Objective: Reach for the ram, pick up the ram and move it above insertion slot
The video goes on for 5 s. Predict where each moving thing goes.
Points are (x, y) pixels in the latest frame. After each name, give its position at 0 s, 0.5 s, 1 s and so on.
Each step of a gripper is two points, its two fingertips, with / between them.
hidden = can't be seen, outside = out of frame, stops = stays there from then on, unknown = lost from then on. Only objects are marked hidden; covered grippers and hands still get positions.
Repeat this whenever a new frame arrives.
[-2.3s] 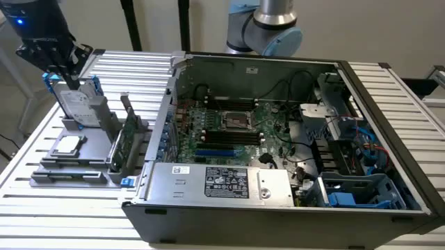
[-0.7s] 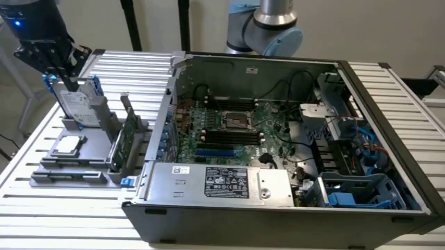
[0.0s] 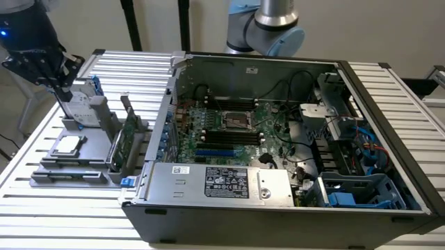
gripper: (70, 98)/(70, 98) (65, 106)/(64, 106) (59, 115)/(58, 115) (52, 125)/(52, 125) (50, 129)/(50, 129) stops

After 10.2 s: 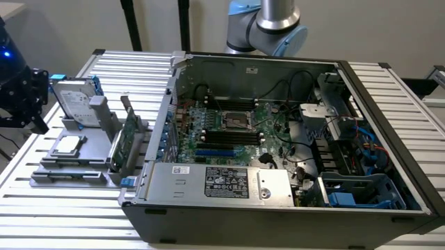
gripper: (46, 132)/(46, 133) (47, 133)/(47, 133) (48, 134)/(48, 134) (48, 134)/(48, 135) (50, 130)/(46, 140) (52, 135)/(47, 145) (53, 141)/(48, 151) (54, 146)/(49, 157) (55, 149)/(49, 164) (57, 153)/(51, 167) (59, 156)/(53, 170)

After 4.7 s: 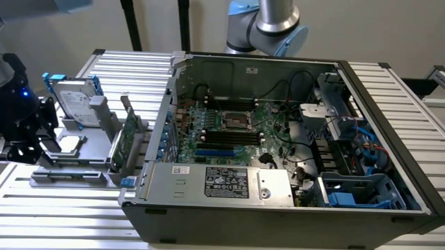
gripper: (58, 154)/(52, 168) (60, 157)/(54, 171) (62, 159)/(56, 173) (64, 162)/(58, 176) (66, 164)/(60, 177) (67, 165)/(62, 179) (68, 167)/(63, 180) (68, 169)/(63, 182) (70, 171)/(65, 184) stops

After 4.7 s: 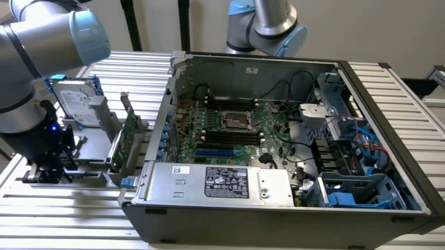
green RAM stick: (67, 176) (67, 176) (67, 176) (67, 176) (67, 176) (67, 176) (67, 176) (67, 176) (67, 175) (64, 172) (61, 167)
gripper: (71, 173)/(67, 186) (72, 172)/(67, 185) (73, 172)/(68, 185) (72, 175)/(70, 182) (71, 178)/(71, 179) (71, 178)/(71, 179) (72, 178)/(71, 179) (72, 178)/(71, 179) (71, 177)/(70, 179) (69, 174)/(68, 176) (65, 169)/(64, 171)

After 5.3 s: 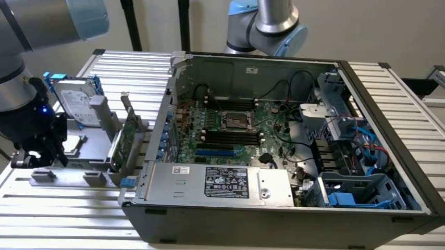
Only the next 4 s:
green RAM stick: (58, 164) (57, 157) (58, 151) (60, 144) (63, 136) (64, 127) (66, 118) (74, 113) (85, 111)
gripper: (63, 166)/(62, 167) (62, 159)/(61, 160) (65, 152)/(64, 153) (69, 144)/(69, 146) (75, 136)/(74, 137) (79, 127)/(79, 129) (84, 117)/(83, 119) (94, 112)/(93, 114) (107, 110)/(106, 112)

